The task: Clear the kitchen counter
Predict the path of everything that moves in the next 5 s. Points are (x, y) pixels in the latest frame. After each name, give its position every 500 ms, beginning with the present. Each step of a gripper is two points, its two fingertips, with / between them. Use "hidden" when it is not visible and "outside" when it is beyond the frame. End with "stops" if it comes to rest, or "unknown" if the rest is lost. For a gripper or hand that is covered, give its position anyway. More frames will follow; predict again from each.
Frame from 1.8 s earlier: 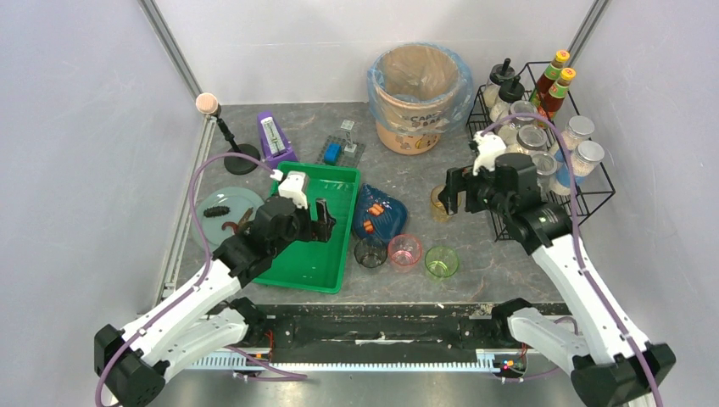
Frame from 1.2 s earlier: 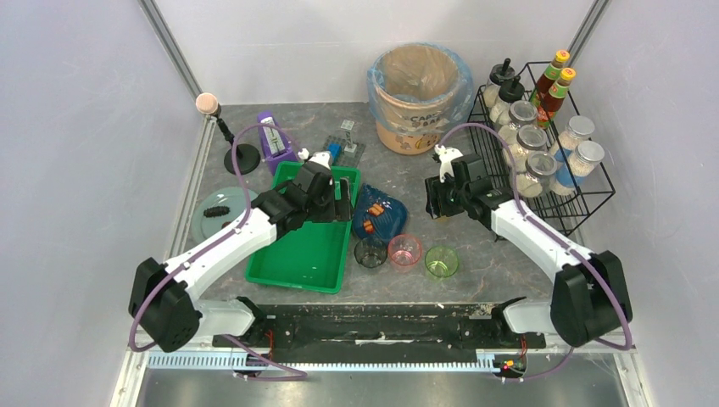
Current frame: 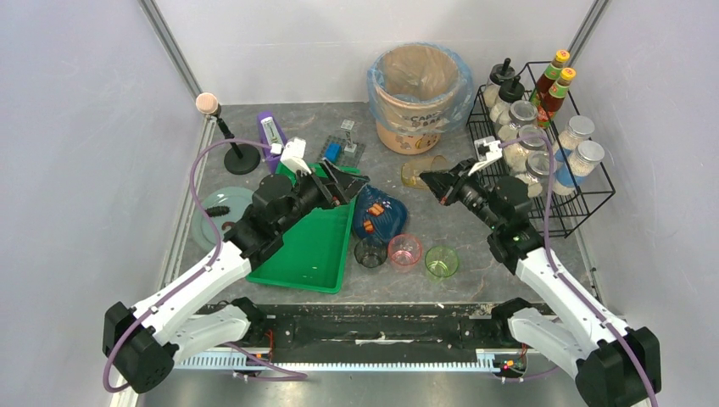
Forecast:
amber glass: (424, 172) (412, 166) (408, 168) (400, 174) (347, 179) (301, 186) (297, 192) (297, 189) (297, 189) hidden hidden
robot's left gripper: (348, 181)/(367, 178) (380, 177)/(388, 166) (398, 171)/(400, 158) (389, 174)/(395, 164) (318, 171)/(343, 169) (284, 174)/(308, 171) (281, 175)/(303, 172) (279, 171)/(306, 166) (289, 181)/(318, 179) (300, 209)/(327, 209) (321, 229)/(349, 231)
robot's right gripper: (422, 173)/(422, 173) (419, 168)/(419, 168) (415, 173)/(415, 172) (409, 186)/(415, 175) (415, 188)/(440, 177) (428, 194)/(459, 184) (432, 206)/(463, 194) (428, 215)/(458, 203) (434, 233)/(461, 226) (436, 255)/(455, 252) (452, 268)/(459, 266)

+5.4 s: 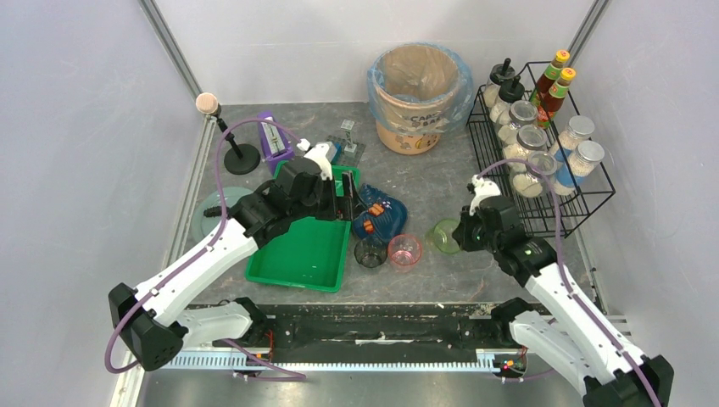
green glass: (447, 236) (425, 203) (422, 200) (421, 198) (372, 173) (330, 169) (295, 175) (292, 181) stops
robot's left gripper: (338, 205)/(365, 207) (375, 191)/(392, 185) (400, 196)/(411, 185) (411, 196)/(418, 185) (364, 170)/(384, 163) (278, 138)/(305, 133) (272, 151)/(297, 148) (275, 165)/(299, 162) (269, 159)/(298, 155) (294, 195)/(322, 193) (312, 235)/(333, 231)
robot's right gripper: (454, 233)/(455, 233) (436, 196)/(437, 196) (428, 189)/(429, 189) (424, 189)/(425, 189) (418, 200)/(432, 191) (426, 203)/(454, 191) (426, 214)/(455, 202) (425, 219)/(452, 207) (422, 236)/(447, 228) (410, 244)/(431, 235) (420, 246)/(425, 244)

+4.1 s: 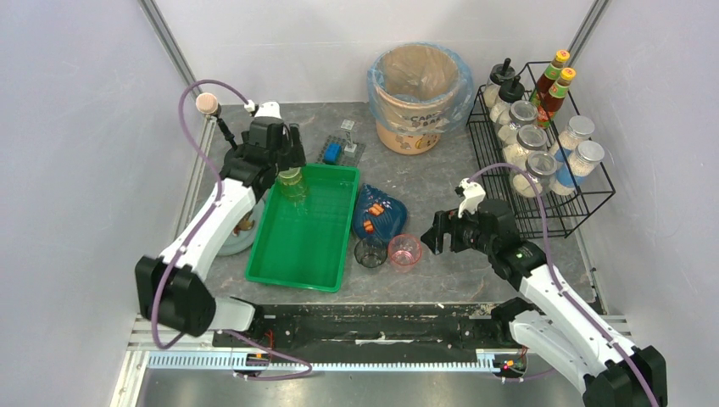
pink glass: (404, 251) (407, 248) (410, 245) (409, 230) (405, 219) (402, 208) (401, 204) (401, 202) (390, 199) (346, 185) hidden
robot's left gripper: (268, 158)/(298, 153) (300, 207)/(326, 205) (315, 239)/(335, 234) (336, 233)/(350, 225) (367, 219)/(377, 211) (385, 212)/(392, 204) (386, 203)/(391, 198) (387, 201)/(394, 193) (376, 195)/(389, 189) (322, 174)/(348, 175) (316, 173)/(340, 174)
robot's right gripper: (421, 238)/(446, 230) (408, 247)/(428, 239) (423, 243)/(424, 243) (425, 225)/(425, 225) (422, 202)/(422, 202) (417, 202)/(417, 202) (417, 201)/(417, 201) (412, 204)/(412, 204) (404, 216)/(408, 211) (409, 218)/(427, 208) (418, 220)/(441, 211)

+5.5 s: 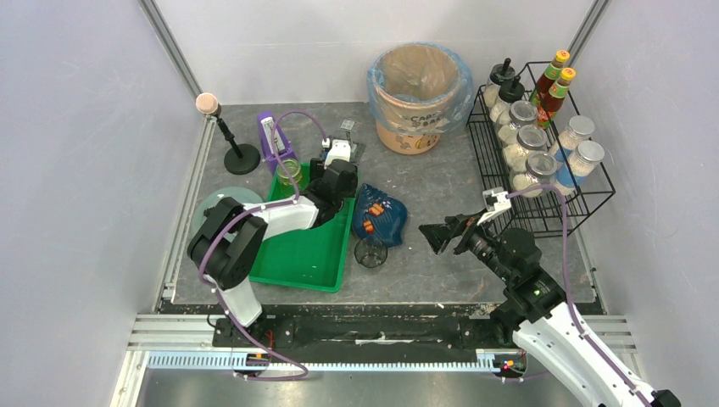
smoky grey glass: (371, 253) (371, 253) (371, 253) (372, 251) (382, 237) (389, 223) (385, 215) (382, 212) (380, 210) (363, 199) (345, 186)
robot's left gripper: (321, 177)/(346, 179) (313, 168)/(344, 168) (295, 182)/(328, 184) (304, 225)/(330, 224) (321, 232)/(342, 226) (340, 225)/(355, 216) (361, 213)/(371, 204) (373, 206)/(378, 199) (371, 207)/(378, 199) (332, 165)/(358, 164) (313, 151)/(339, 155)
robot's right gripper: (420, 225)/(443, 218) (404, 231)/(428, 225) (378, 246)/(400, 238) (381, 249)/(390, 246) (397, 245)/(397, 245) (408, 221)/(408, 221) (400, 211)/(400, 211) (396, 210)/(396, 210) (401, 208)/(402, 206) (416, 202)/(436, 204) (429, 213)/(456, 216)

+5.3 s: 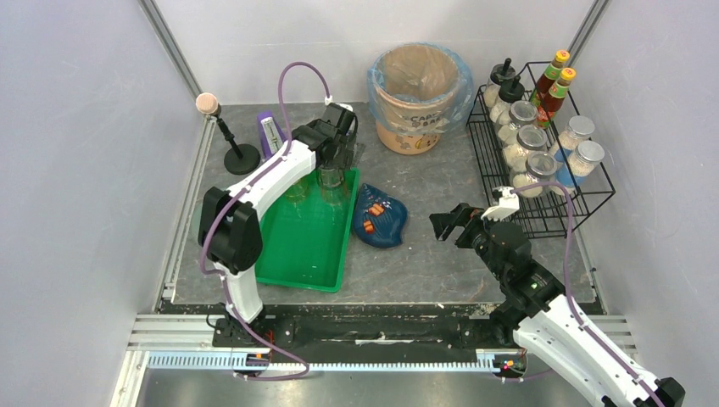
robot's left gripper: (318, 159)/(342, 164) (320, 160)/(347, 165) (296, 144)/(328, 145) (234, 194)/(260, 178) (213, 245)/(224, 218) (212, 262)/(208, 236) (212, 261)/(206, 240) (214, 249)/(210, 231) (218, 247)/(215, 228) (223, 247)/(221, 228) (224, 241)/(223, 223)
robot's right gripper: (431, 215)/(459, 218) (428, 218)/(456, 220) (427, 219)/(455, 219) (417, 225)/(445, 220) (402, 244)/(425, 227) (398, 253)/(420, 229) (400, 251)/(422, 225) (400, 250)/(422, 224) (402, 248)/(425, 222) stops

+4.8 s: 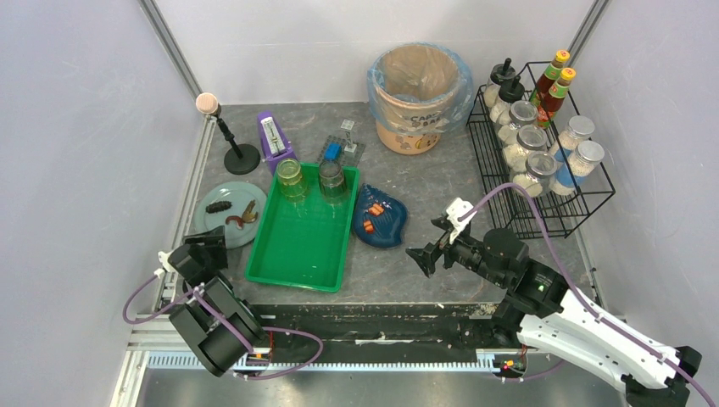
pale teal plate: (230, 215) (235, 203) (237, 198) (235, 196) (227, 194) (219, 182) (222, 183) (223, 162) (245, 152) (286, 160) (313, 168)
dark sea cucumber food piece: (219, 207) (223, 195) (225, 190) (223, 189) (213, 189) (203, 177) (207, 178) (208, 155) (231, 143) (276, 147) (306, 151)
reddish octopus tentacle food piece: (234, 221) (237, 209) (239, 205) (238, 203) (230, 200) (221, 189) (225, 189) (226, 170) (246, 161) (285, 169) (309, 175)
brown shrimp food piece: (249, 212) (253, 202) (255, 198) (253, 195) (245, 191) (237, 179) (240, 180) (243, 158) (264, 152) (305, 164) (330, 175)
robot's left gripper: (223, 246)/(221, 228) (227, 231)/(226, 217) (227, 225)/(227, 223) (226, 220)/(226, 220) (217, 216)/(217, 216) (209, 208)/(209, 208) (211, 208)/(211, 208) (210, 190)/(210, 190) (225, 179)/(225, 179) (260, 182)/(260, 182) (286, 187)/(286, 187)
robot's right gripper: (405, 249)/(429, 221) (404, 249)/(428, 222) (404, 246)/(429, 220) (406, 247)/(431, 221) (406, 247)/(431, 222) (405, 248)/(430, 222) (402, 247)/(426, 221) (398, 248)/(422, 221) (387, 239)/(411, 214) (376, 218)/(400, 202) (370, 187)/(391, 183)

